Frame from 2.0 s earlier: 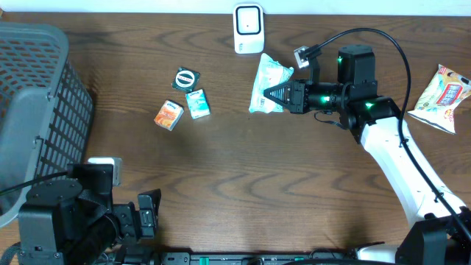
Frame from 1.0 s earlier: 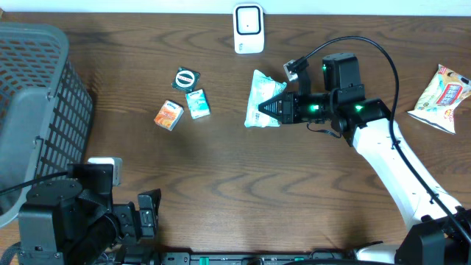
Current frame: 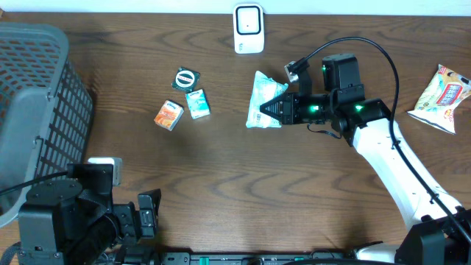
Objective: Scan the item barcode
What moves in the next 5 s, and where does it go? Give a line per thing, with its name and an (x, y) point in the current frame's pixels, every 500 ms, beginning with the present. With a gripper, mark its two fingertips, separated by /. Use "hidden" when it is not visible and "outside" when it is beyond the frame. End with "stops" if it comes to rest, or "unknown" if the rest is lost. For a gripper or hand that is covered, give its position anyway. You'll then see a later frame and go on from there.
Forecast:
light teal wipes packet: (266, 101) (266, 101) (267, 102) (267, 102) (290, 113) (337, 132) (335, 144) (331, 147) (330, 147) (330, 148) (321, 141)
right gripper: (260, 107)/(261, 110) (260, 108)/(262, 110) (260, 109)/(262, 111) (261, 109)/(263, 111) (286, 119)/(288, 121) (325, 135)/(328, 136) (314, 143)/(320, 143) (287, 144)/(300, 142) (300, 146)/(310, 143) (311, 148)/(318, 145) (302, 147)/(313, 143)

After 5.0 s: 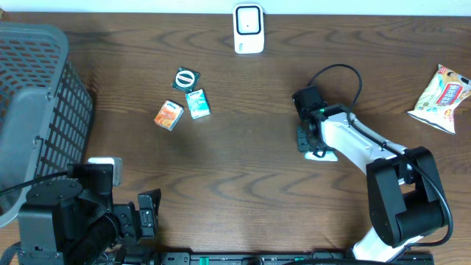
light teal wipes packet: (321, 141) (280, 136) (280, 136) (280, 136) (280, 136) (274, 137) (291, 119) hidden hidden hidden hidden
right gripper: (302, 147)/(313, 143) (263, 133)/(276, 135) (265, 134)/(276, 137) (267, 135)/(277, 138) (269, 136)/(277, 139) (270, 139)/(274, 141) (284, 122)/(287, 124) (288, 138)/(292, 136) (284, 148)/(292, 143) (288, 143)/(297, 139) (293, 135)/(303, 132)

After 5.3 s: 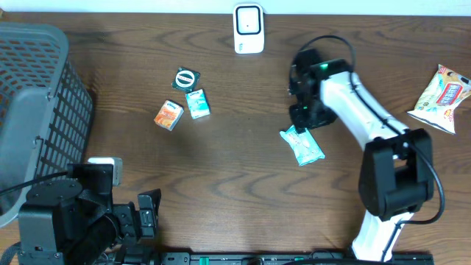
light teal wipes packet: (302, 145) (300, 144) (292, 143) (286, 144) (280, 143) (275, 136) (275, 136) (274, 134) (274, 133) (271, 132) (266, 102)
right gripper: (297, 130)/(306, 127) (294, 143)/(299, 140) (288, 143)/(292, 140) (278, 146)/(283, 141) (273, 146)/(278, 141) (263, 110)/(272, 107) (266, 140)/(278, 133) (268, 143)/(277, 137) (260, 140)/(278, 131) (264, 142)/(276, 135) (264, 115)/(270, 111)

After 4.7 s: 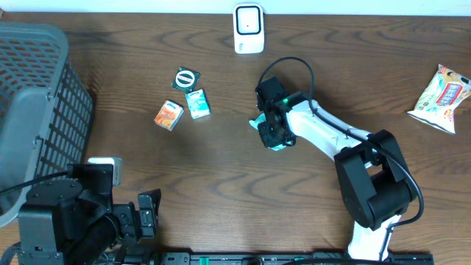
light teal wipes packet: (270, 131) (263, 78) (256, 17) (249, 7) (248, 2) (254, 3) (322, 21) (408, 67) (412, 90) stops
right gripper: (267, 144)/(274, 138) (261, 92)/(267, 88) (255, 33)/(259, 31) (248, 24)/(252, 22) (245, 20)/(249, 18) (250, 21)/(254, 19) (315, 32)/(319, 31) (396, 64)/(401, 63) (405, 79)/(417, 82) (334, 71)/(342, 73) (262, 62)/(267, 64)

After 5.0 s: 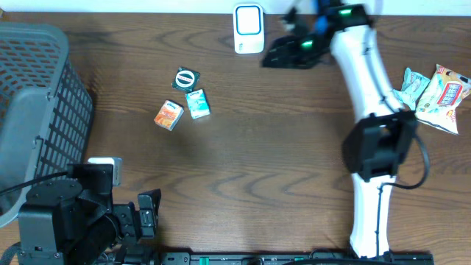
small teal tissue pack: (197, 104) (197, 104) (197, 104) hidden (221, 108) (223, 108) (223, 108) (223, 109) (228, 101) (238, 86) (262, 75)
right gripper: (262, 62)/(267, 64) (227, 86)/(238, 82) (192, 111)/(208, 101) (200, 121)/(212, 111) (209, 116)/(221, 107) (225, 94)/(233, 89) (229, 91)/(235, 91) (222, 110)/(227, 107) (230, 102)/(233, 102) (241, 87)/(243, 89) (264, 76)/(266, 78)

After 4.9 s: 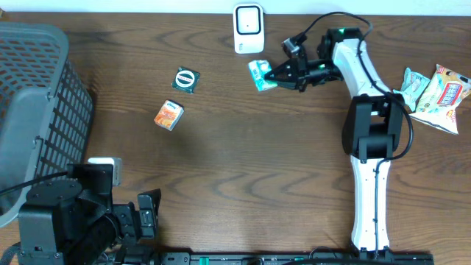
small teal tissue pack: (262, 75) (261, 74) (264, 73) (283, 81) (281, 80) (261, 83) (259, 94) (257, 75) hidden hidden hidden
right gripper: (264, 76)/(266, 78) (263, 75)/(265, 77) (266, 74)/(268, 77) (285, 82)/(287, 85) (283, 82)/(285, 84) (263, 85)/(265, 87) (260, 94)/(263, 95) (252, 77)/(256, 76) (260, 29)/(265, 27) (249, 27)/(254, 25) (243, 34)/(248, 31)

